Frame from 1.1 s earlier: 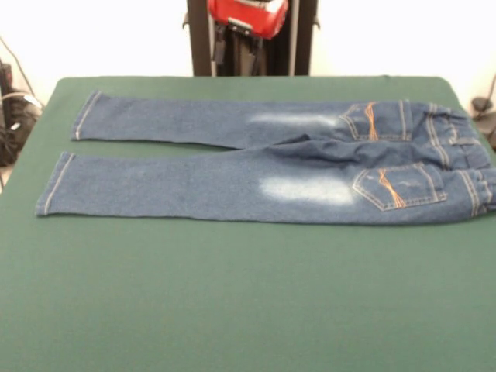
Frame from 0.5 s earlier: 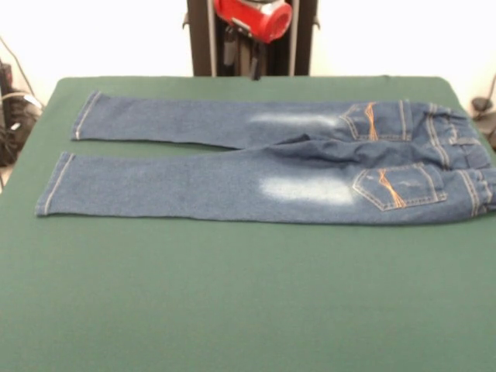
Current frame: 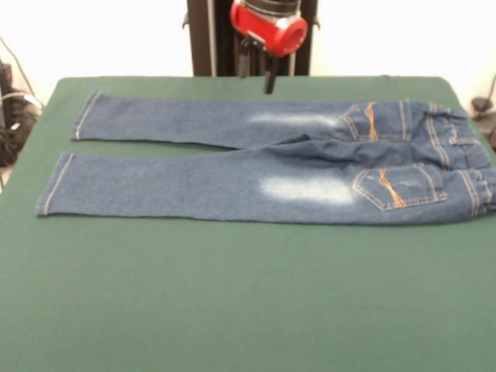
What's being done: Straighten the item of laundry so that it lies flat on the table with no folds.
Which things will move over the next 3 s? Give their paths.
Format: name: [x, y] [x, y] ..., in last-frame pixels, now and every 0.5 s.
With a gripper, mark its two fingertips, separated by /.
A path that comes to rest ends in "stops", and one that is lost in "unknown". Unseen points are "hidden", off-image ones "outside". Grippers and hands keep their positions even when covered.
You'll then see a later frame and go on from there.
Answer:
gripper: [264, 91]/[246, 78] [277, 104]/[258, 92] [320, 111]/[299, 100] [350, 110]/[330, 100] [367, 117]/[349, 106] [382, 124]/[364, 112] [376, 131]/[360, 119]

